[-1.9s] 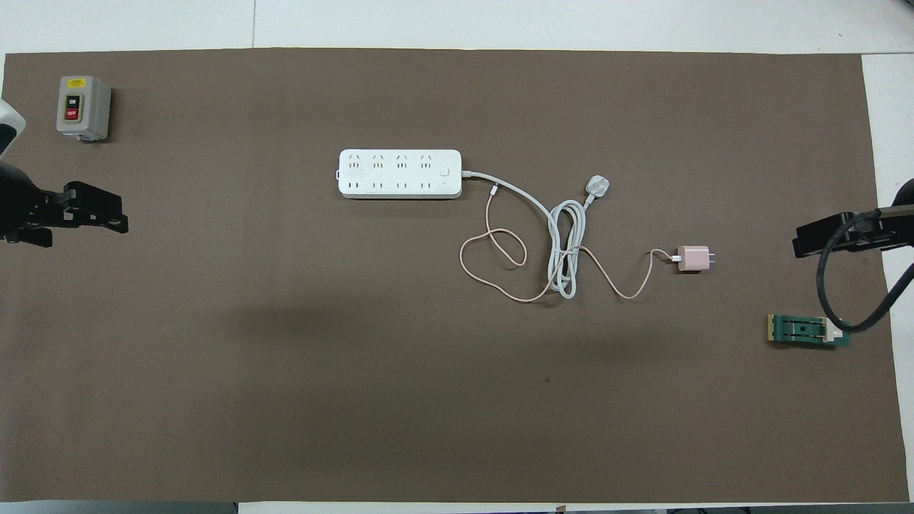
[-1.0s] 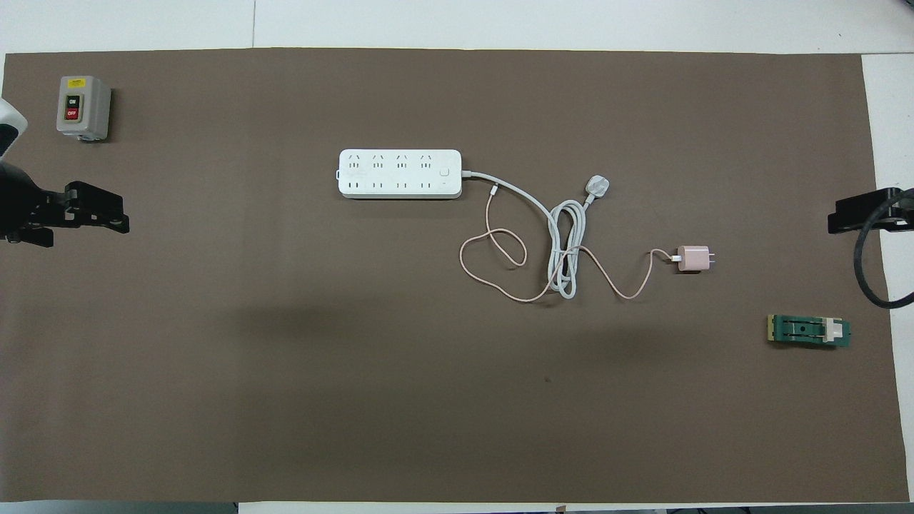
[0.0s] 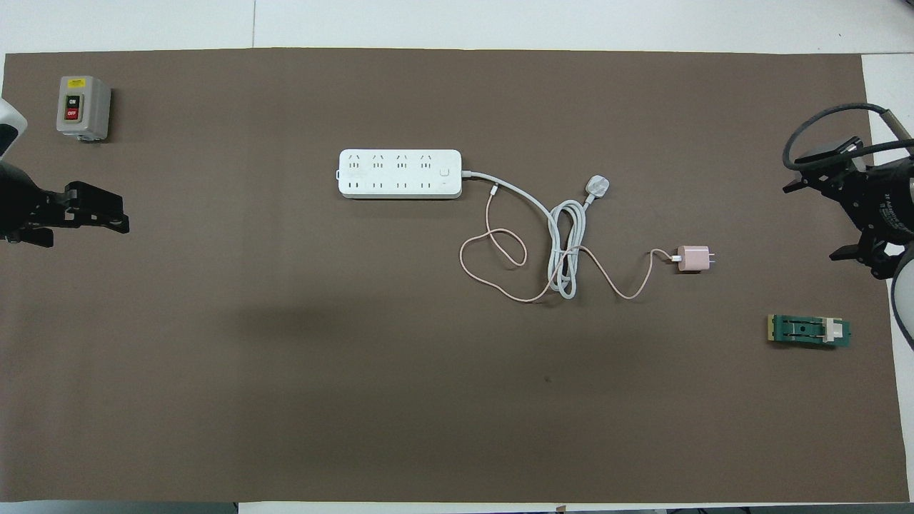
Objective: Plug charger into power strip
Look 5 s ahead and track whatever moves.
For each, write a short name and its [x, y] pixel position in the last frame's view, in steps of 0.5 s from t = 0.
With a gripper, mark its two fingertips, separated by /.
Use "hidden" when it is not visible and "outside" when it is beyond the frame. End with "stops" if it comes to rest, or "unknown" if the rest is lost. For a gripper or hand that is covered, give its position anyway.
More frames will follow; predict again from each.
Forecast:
robot's left gripper: [120, 224]/[48, 238] [120, 224]/[48, 238] [145, 224]/[73, 234] [183, 229]/[110, 234] [176, 209]/[103, 211] [209, 193]/[158, 204] [235, 189]/[220, 213] [267, 183]/[272, 210] [289, 197]/[305, 211] [294, 194]/[314, 205] [302, 199]/[321, 210]
robot's right gripper: [838, 250]/[794, 188] [813, 251]/[783, 187] [770, 242]/[750, 182] [748, 247]/[737, 189] [744, 240]/[737, 183] [724, 249]/[720, 194] [717, 250]/[714, 195] [710, 250]/[702, 197] [709, 253]/[699, 203] [703, 269]/[691, 220] [706, 279]/[692, 230]

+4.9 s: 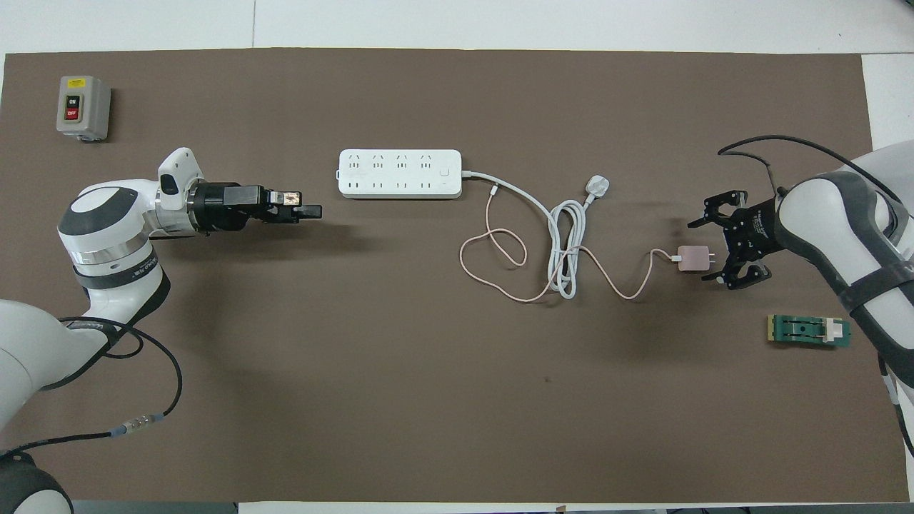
pink charger with cable: [694, 258] [694, 258] [694, 258] [694, 258] [694, 258] [694, 258] [694, 258] [694, 250] [702, 213] [672, 182] [594, 176]
robot's left gripper: [300, 198]/[318, 210] [311, 197]/[327, 209] [317, 198]/[331, 209] [317, 198]/[331, 209] [317, 198]/[332, 209] [316, 193]/[331, 205] [318, 194]/[333, 205] [320, 194]/[335, 206] [321, 195]/[336, 206] [320, 193]/[336, 205] [326, 185]/[340, 199]
robot's right gripper: [705, 276]/[691, 227] [702, 282]/[690, 234] [701, 281]/[690, 234] [700, 284]/[690, 237] [703, 285]/[695, 237] [701, 284]/[693, 237] [690, 270]/[687, 246] [689, 268]/[687, 244] [700, 225]/[699, 199] [669, 192]/[670, 163] [586, 192]/[584, 162]

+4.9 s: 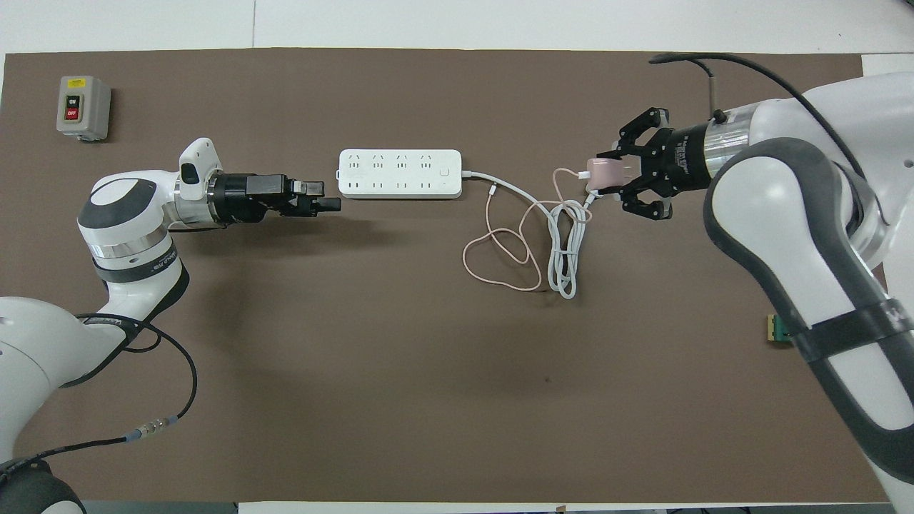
pink charger with cable: [606, 174] [522, 191] [460, 210] [440, 214] [424, 216] [418, 220] [414, 221] [412, 219] [404, 221] stops
robot's left gripper: [323, 187]/[338, 202] [340, 173]/[351, 193] [366, 177]/[372, 197] [376, 182]/[382, 198] [384, 198]/[388, 208] [390, 213]/[394, 219] [402, 220]/[403, 225] stops
robot's right gripper: [602, 189]/[600, 159] [521, 206]/[519, 175] [458, 226]/[457, 195] [436, 229]/[436, 199] [421, 232]/[422, 202] [418, 239]/[420, 210] [415, 236]/[417, 207] [414, 235]/[416, 206] [406, 237]/[409, 208] stops

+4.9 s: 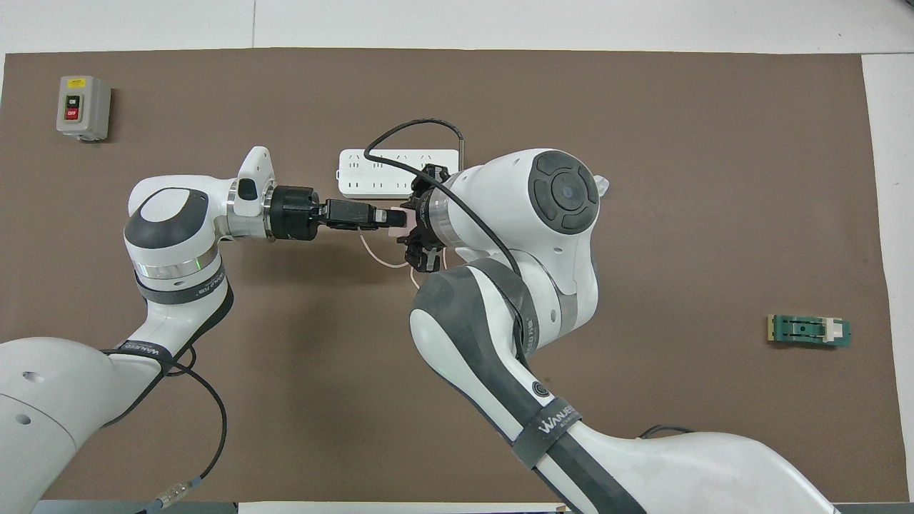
pink charger with cable: [403, 221] [386, 243] [337, 245] [356, 211] hidden hidden hidden hidden hidden hidden hidden
robot's left gripper: [401, 216]/[403, 218] [384, 237]/[384, 237] [334, 242]/[330, 237] [359, 210]/[352, 195] [358, 191]/[355, 173] [344, 195]/[342, 176] [335, 181]/[333, 163] [344, 180]/[341, 161] [349, 181]/[346, 164] [352, 186]/[349, 169] [352, 187]/[349, 170]
robot's right gripper: [403, 237]/[406, 208] [409, 245]/[415, 188] [446, 230]/[454, 169] [520, 210]/[513, 147] [576, 192]/[547, 134] [684, 179]/[634, 141] [808, 196]/[734, 186] [849, 217]/[771, 216] [847, 220]/[768, 219] [845, 227]/[766, 227] [845, 228]/[766, 227]

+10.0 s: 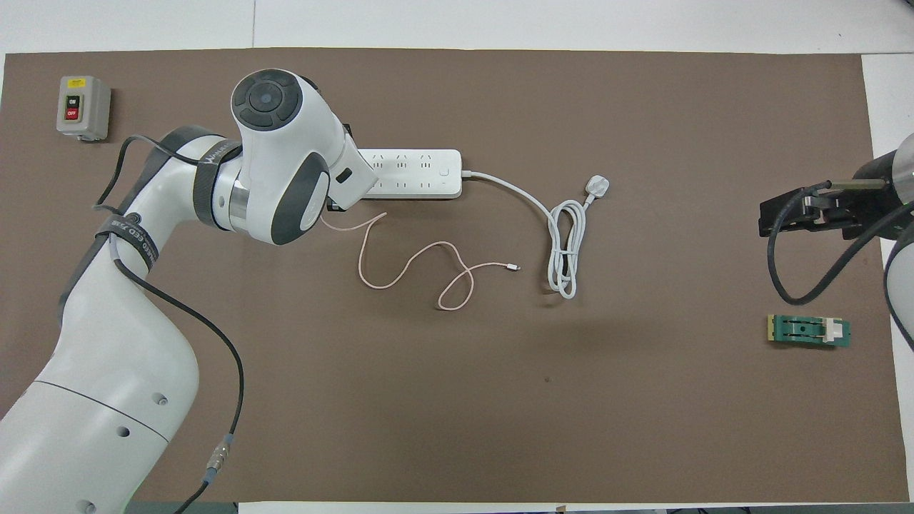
robot's left gripper: [352, 188]/[353, 171] [353, 202]/[354, 159] [356, 207]/[351, 158] [368, 225]/[348, 177] [320, 222]/[284, 181] [189, 209]/[146, 178] [117, 203]/[51, 212] [100, 206]/[26, 217] [100, 222]/[25, 233] [89, 240]/[10, 250] [105, 235]/[27, 243]

